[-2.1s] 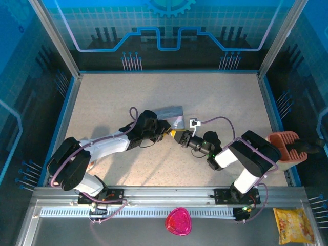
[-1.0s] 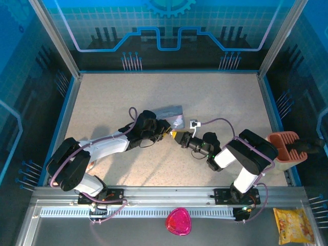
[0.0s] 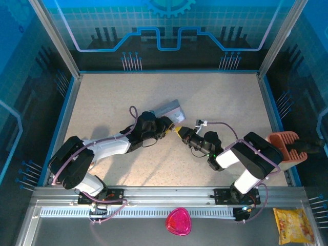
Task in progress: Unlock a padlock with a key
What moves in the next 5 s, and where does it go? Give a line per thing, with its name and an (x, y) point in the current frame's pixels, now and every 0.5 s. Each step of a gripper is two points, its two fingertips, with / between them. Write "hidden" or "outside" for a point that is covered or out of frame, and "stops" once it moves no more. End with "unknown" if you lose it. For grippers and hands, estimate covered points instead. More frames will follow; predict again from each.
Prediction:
light blue and pink tin box: (168, 115) (168, 118) (166, 123) (163, 127) (163, 127) (163, 127) (161, 126) (162, 124) stops
small black padlock: (170, 127) (172, 130) (166, 138) (160, 145) (159, 145) (159, 145) (158, 145) (160, 143) stops
small silver key: (174, 130) (176, 133) (169, 142) (161, 150) (160, 151) (160, 151) (158, 151) (159, 149) stops
robot's left gripper: (171, 126)/(173, 122) (172, 127)/(174, 123) (164, 136)/(168, 133) (156, 145)/(160, 143) (155, 145)/(162, 142) (139, 128)/(150, 125) (143, 120)/(152, 119) (145, 122)/(154, 121) stops
robot's right gripper: (178, 127)/(178, 127) (180, 128)/(180, 129) (183, 130)/(187, 132) (185, 131)/(190, 131) (184, 131)/(190, 131) (172, 139)/(178, 138) (162, 146)/(169, 145) (167, 139)/(174, 138) (166, 139)/(171, 139) (165, 136)/(169, 137) (165, 136)/(167, 137)

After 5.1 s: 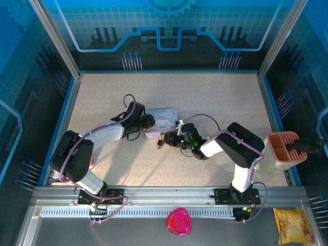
small black padlock: (161, 141) (160, 141) (161, 141) (163, 140) (166, 138) (170, 137) (176, 140) (181, 146) stops
small silver key: (159, 147) (157, 146) (157, 146) (159, 144) (162, 142) (166, 141) (172, 145) (178, 150) stops
robot's left gripper: (144, 124)/(152, 121) (144, 124)/(152, 121) (143, 126)/(151, 122) (147, 128)/(155, 124) (148, 129)/(155, 124) (148, 129)/(155, 124) (146, 123)/(154, 119) (132, 129)/(142, 126) (120, 135)/(131, 133) (113, 135)/(128, 132) (98, 124)/(118, 120)
robot's right gripper: (165, 136)/(167, 137) (165, 137)/(166, 137) (167, 137)/(167, 137) (170, 137)/(170, 137) (174, 135)/(174, 135) (178, 133)/(178, 133) (182, 136)/(182, 136) (188, 144)/(188, 144) (190, 152)/(190, 152) (194, 155)/(196, 155) (200, 123)/(219, 121)

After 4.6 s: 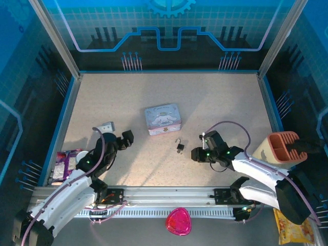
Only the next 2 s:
robot's left gripper: (111, 135)/(127, 131) (97, 123)/(116, 119) (104, 117)/(122, 118) (103, 114)/(121, 113) (103, 114)/(121, 113)
robot's right gripper: (194, 154)/(199, 154) (203, 120)/(222, 117) (213, 123)/(231, 120) (213, 119)/(230, 117) (214, 115)/(231, 114)

